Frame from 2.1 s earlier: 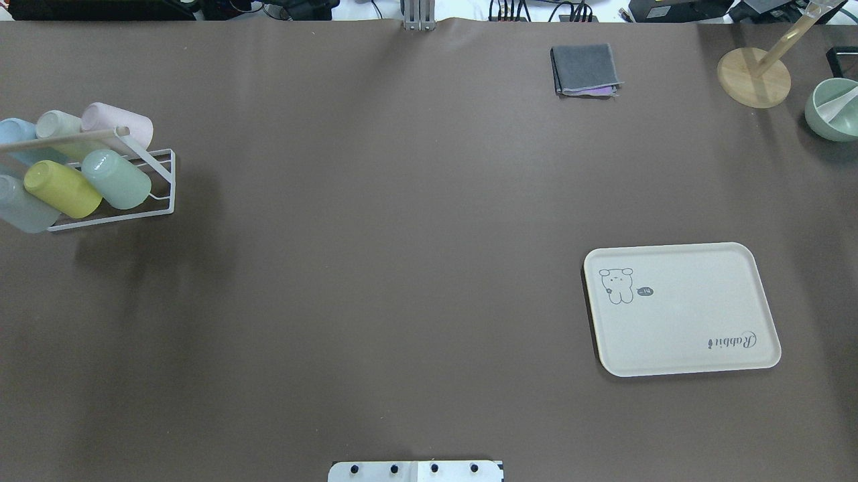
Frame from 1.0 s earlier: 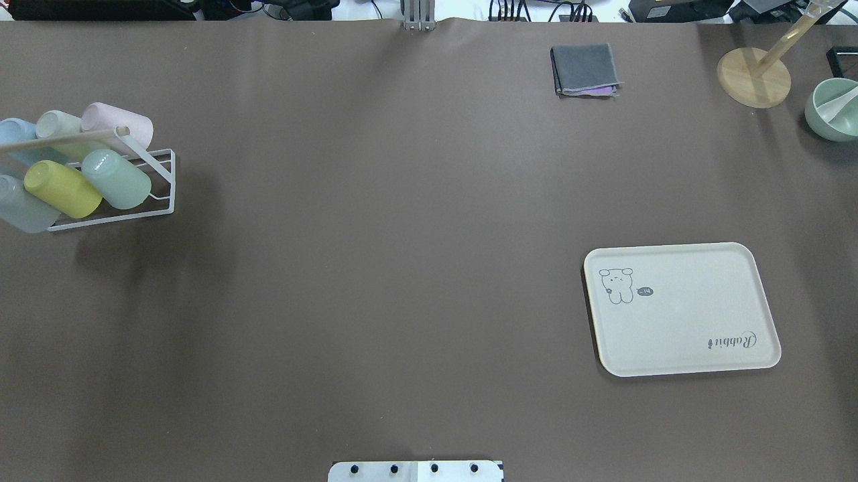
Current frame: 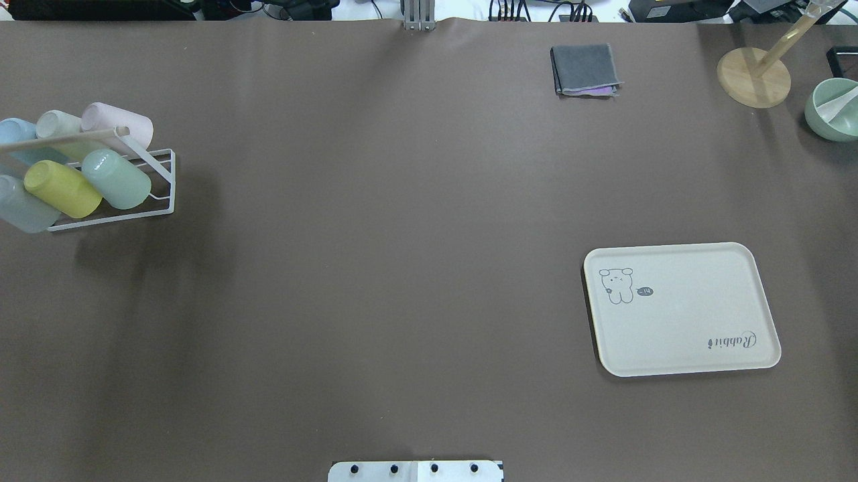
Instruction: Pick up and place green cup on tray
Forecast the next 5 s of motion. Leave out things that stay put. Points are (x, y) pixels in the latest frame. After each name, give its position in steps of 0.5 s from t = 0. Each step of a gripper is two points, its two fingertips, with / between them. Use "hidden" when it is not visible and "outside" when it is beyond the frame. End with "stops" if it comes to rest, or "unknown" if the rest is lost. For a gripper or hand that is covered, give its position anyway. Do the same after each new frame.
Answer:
white rabbit tray: (681, 309) (681, 309) (681, 309) (681, 309) (681, 309) (681, 309) (681, 309) (675, 308) (618, 297) (507, 277) (424, 265)
robot's left gripper: outside outside outside outside outside outside outside outside outside (6, 172)/(25, 234) (61, 195)/(62, 258)
robot's right gripper: outside outside (794, 236)/(836, 242) (732, 246)/(772, 251) (735, 263)/(771, 266) (741, 281)/(772, 281) (743, 285)/(760, 285) (749, 285)/(751, 285) (715, 264)/(718, 264) (586, 238)/(589, 238) (502, 240)/(504, 240)

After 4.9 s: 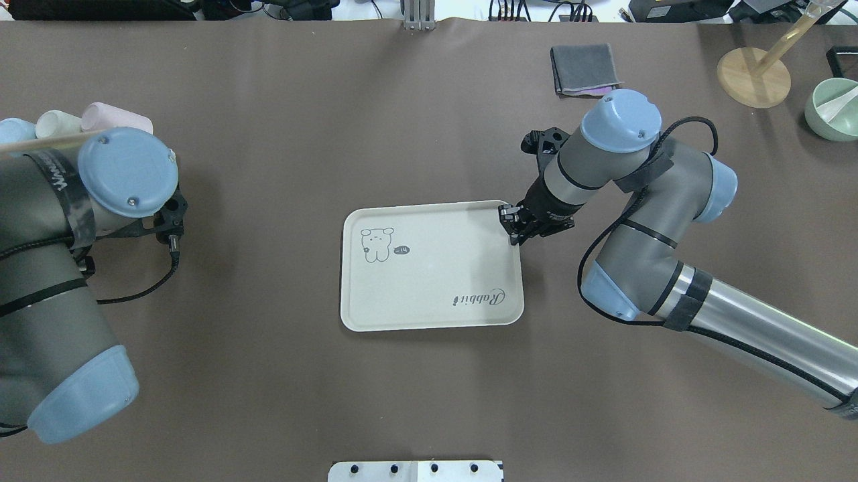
white rabbit tray: (432, 266) (399, 262) (389, 268) stops
robot's left gripper: (53, 196)/(57, 259) (80, 199)/(74, 258) (97, 218)/(81, 273) (119, 210)/(88, 259) (125, 199)/(88, 243) (127, 195)/(89, 237) (132, 192)/(92, 230) (138, 188)/(97, 223) (143, 181)/(102, 215) (137, 176)/(96, 210) (136, 172)/(95, 205)
robot's right gripper: (513, 241)/(515, 242) (481, 236)/(483, 236) (470, 241)/(477, 241) (484, 224)/(526, 226) (587, 174)/(633, 167) (725, 158)/(769, 142) outside outside outside stops

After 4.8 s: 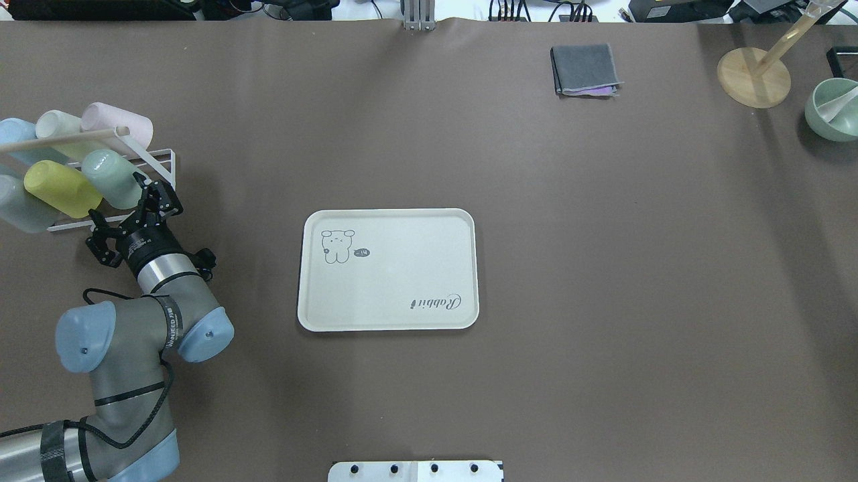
white wire cup rack: (94, 179) (94, 179) (93, 179) (93, 178) (93, 177) (92, 177) (92, 177) (95, 177) (99, 179) (106, 184) (110, 187)
robot's left gripper: (136, 174)/(95, 208) (136, 171)/(96, 204) (144, 169)/(103, 200) (140, 160)/(98, 192) (136, 152)/(94, 184) (136, 152)/(95, 183) (130, 154)/(100, 176) (134, 152)/(104, 175) (138, 149)/(106, 172) (135, 161)/(101, 182) (131, 163)/(94, 183)

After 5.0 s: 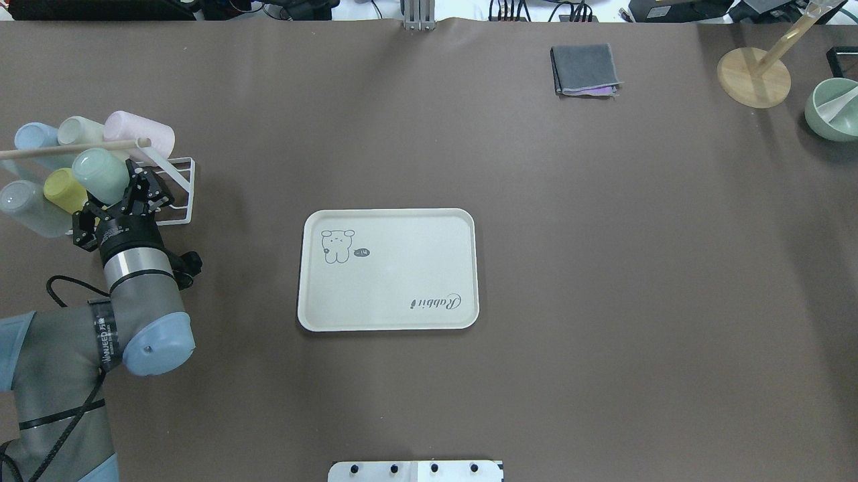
green cup: (103, 178) (90, 173) (111, 176) (136, 181) (174, 194) (217, 210) (257, 218) (307, 225) (356, 233) (374, 251) (378, 255)
robot's left gripper: (130, 163)/(93, 183) (121, 160)/(81, 180) (115, 141)/(75, 165) (157, 153)/(130, 184) (190, 168)/(185, 206) (220, 183)/(230, 223) (250, 193)/(273, 229) (287, 200)/(316, 230) (358, 207)/(386, 233) (371, 238)/(396, 263) (374, 245)/(399, 270)

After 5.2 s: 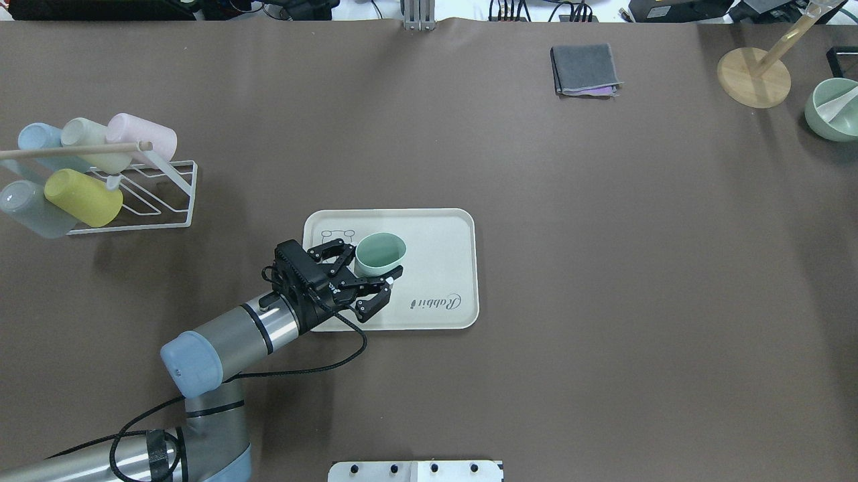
green cup: (379, 257) (396, 253) (402, 255) (399, 257) (395, 258) (393, 259) (388, 263) (381, 267) stops
robot's left gripper: (378, 243)/(402, 268) (392, 239)/(417, 264) (399, 242)/(424, 266) (395, 243)/(420, 268) (392, 244)/(416, 269) (391, 242)/(416, 267) (387, 236)/(420, 271) (391, 229)/(425, 266) (390, 181)/(430, 218) (385, 137)/(432, 175) (374, 135)/(422, 177)

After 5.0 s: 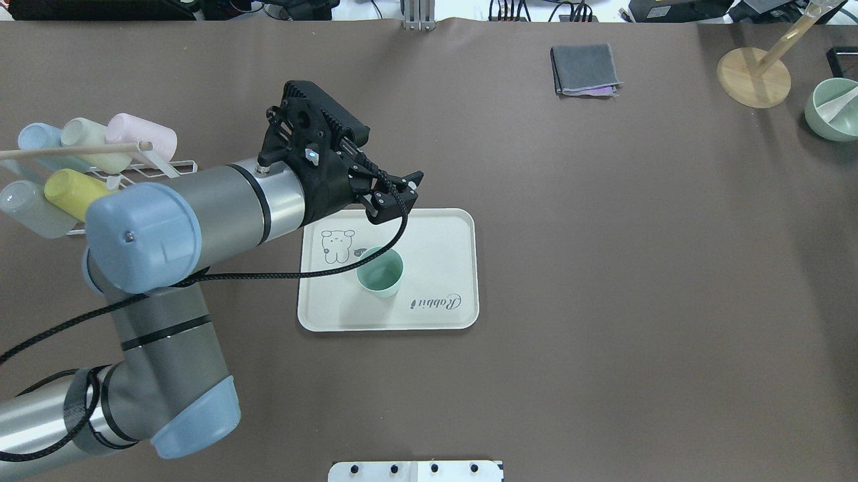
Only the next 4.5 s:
robot's left gripper: (371, 134)/(420, 176) (288, 120)/(336, 160) (112, 112)/(161, 130) outside/(10, 143) outside outside outside outside outside outside

